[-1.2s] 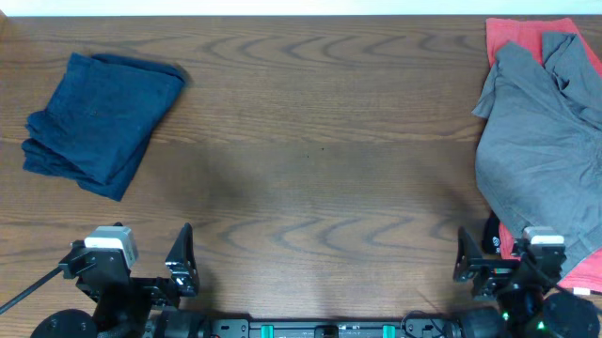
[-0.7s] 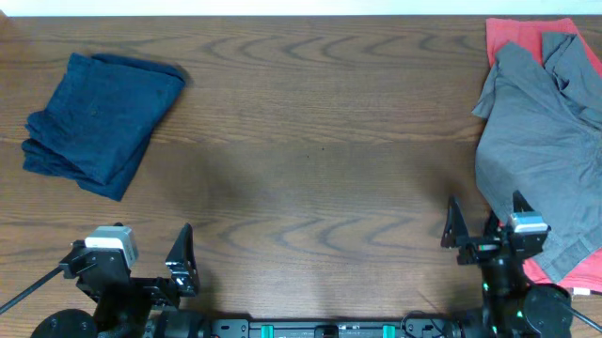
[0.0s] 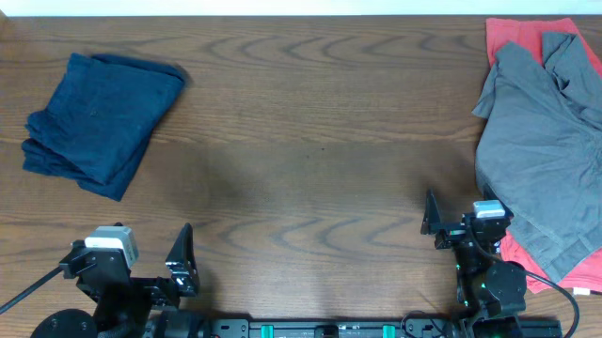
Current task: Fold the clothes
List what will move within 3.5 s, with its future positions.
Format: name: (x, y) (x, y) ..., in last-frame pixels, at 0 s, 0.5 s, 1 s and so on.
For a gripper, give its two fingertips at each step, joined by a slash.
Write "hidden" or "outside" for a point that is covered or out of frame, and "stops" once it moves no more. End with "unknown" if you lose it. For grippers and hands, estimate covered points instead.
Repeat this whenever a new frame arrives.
robot's left gripper: (125, 224)/(189, 226) (125, 224)/(189, 226) (120, 233)/(184, 230) (123, 239)/(181, 230) (141, 195)/(192, 187) (152, 194)/(201, 187) stops

